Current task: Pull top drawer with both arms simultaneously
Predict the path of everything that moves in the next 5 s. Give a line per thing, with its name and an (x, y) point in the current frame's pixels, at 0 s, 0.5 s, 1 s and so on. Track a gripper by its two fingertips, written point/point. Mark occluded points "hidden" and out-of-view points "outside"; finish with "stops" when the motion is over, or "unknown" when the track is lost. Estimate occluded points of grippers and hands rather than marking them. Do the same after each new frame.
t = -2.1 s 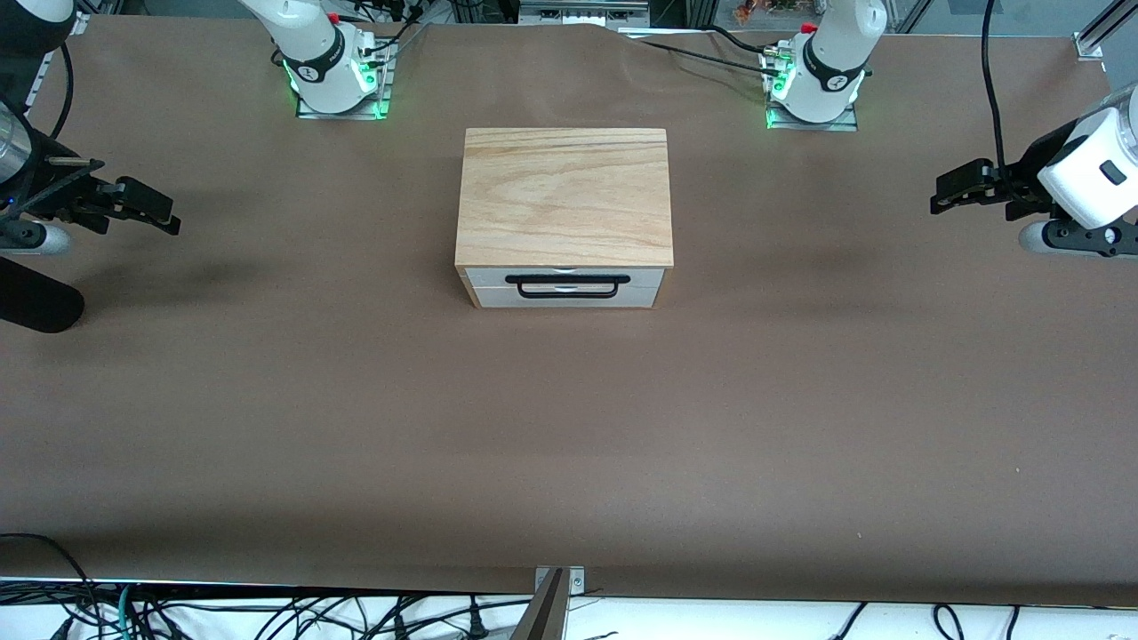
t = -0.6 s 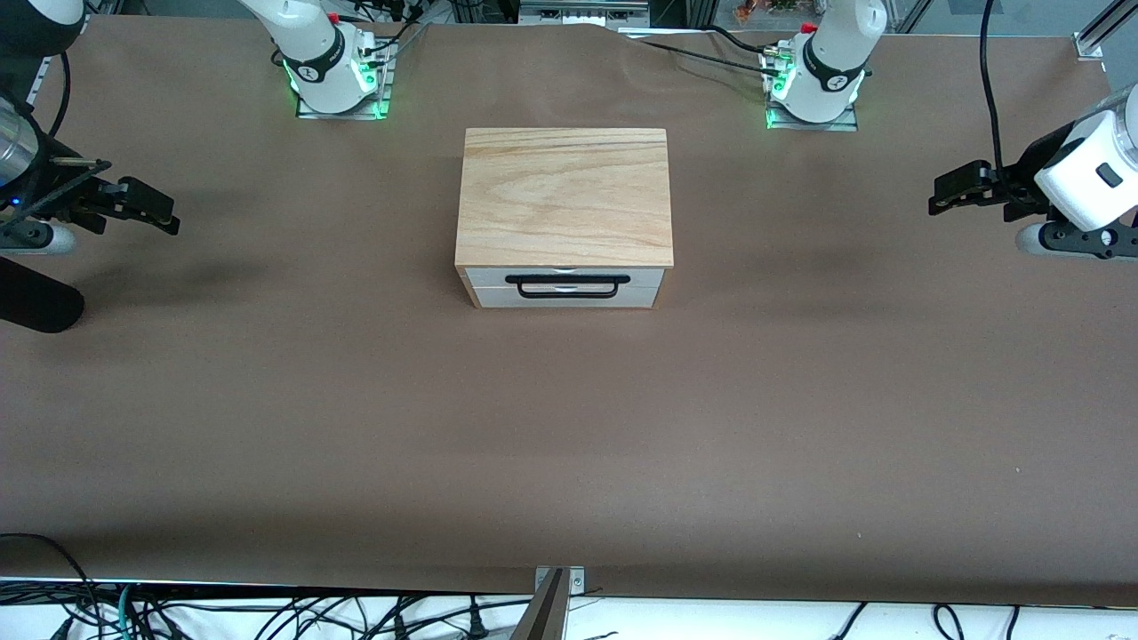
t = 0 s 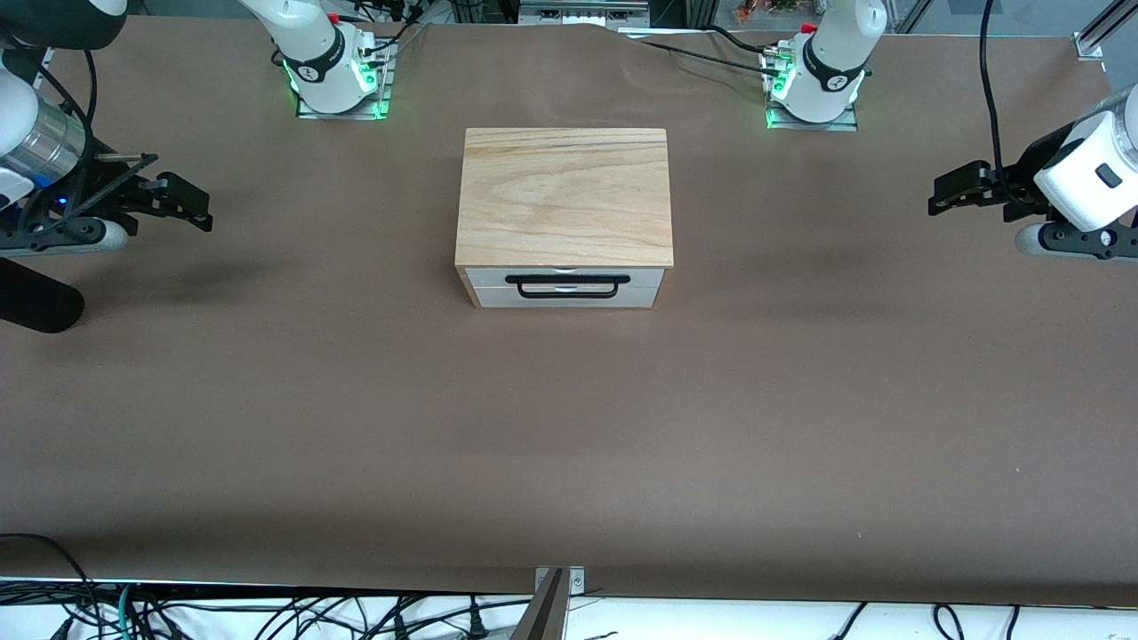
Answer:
robot's left gripper: (932, 207)/(1001, 213) (929, 211)/(997, 217) (894, 223)/(959, 233) (797, 253)/(842, 264) (712, 288)/(740, 301) (666, 315)/(678, 333) (632, 300)/(640, 321) (609, 283)/(615, 306) (603, 288)/(605, 296) (603, 289)/(604, 295) (604, 303)/(605, 309)
robot's right gripper: (138, 229)/(205, 226) (140, 229)/(208, 225) (156, 232)/(221, 227) (251, 243)/(298, 228) (370, 266)/(397, 255) (469, 285)/(480, 270) (513, 301)/(516, 280) (526, 294)/(527, 283) (530, 290)/(530, 284) (529, 290)/(530, 285) (530, 305)/(530, 300)

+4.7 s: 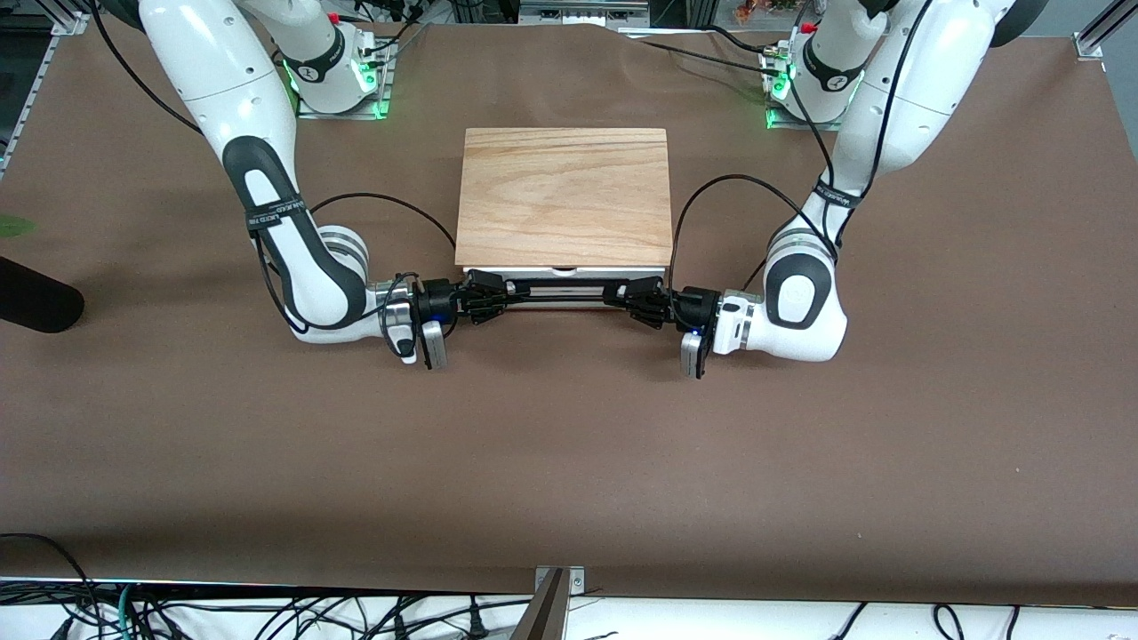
white-fronted wooden drawer with black handle: (565, 224) (565, 256) (565, 287) (565, 308) (562, 314) stops
robot's left gripper: (603, 292)/(604, 297) (604, 320)/(605, 325) (606, 359)/(607, 364) (608, 381)/(610, 385) (612, 383)/(618, 396) (618, 381)/(626, 401) (623, 383)/(633, 402) (669, 379)/(687, 403) (753, 359)/(777, 391) (850, 348)/(893, 389) (951, 329)/(1018, 372)
robot's right gripper: (529, 293)/(530, 288) (529, 321)/(530, 316) (529, 360)/(530, 355) (530, 384)/(531, 379) (526, 387)/(527, 382) (516, 398)/(521, 381) (503, 400)/(511, 378) (438, 397)/(458, 370) (317, 363)/(357, 333) (180, 283)/(241, 257) (132, 223)/(197, 217)

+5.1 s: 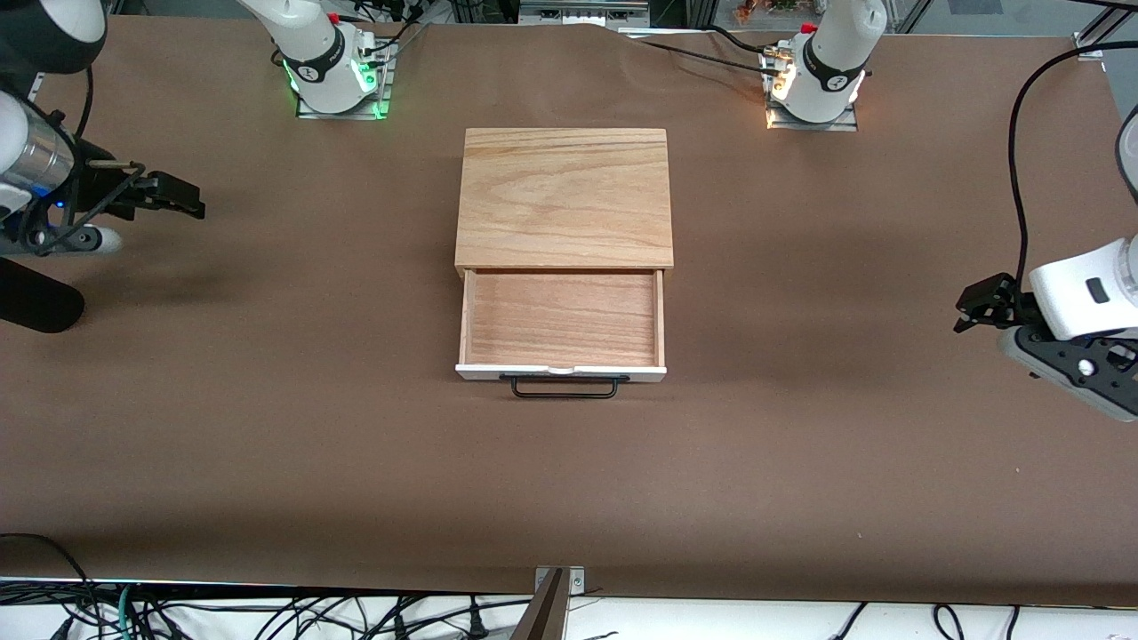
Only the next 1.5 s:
robot's left gripper: (962, 327)/(1032, 367) (976, 279)/(1052, 290) (957, 237)/(1029, 242) (929, 226)/(1000, 235)
robot's right gripper: (135, 214)/(199, 213) (110, 213)/(175, 216) stops

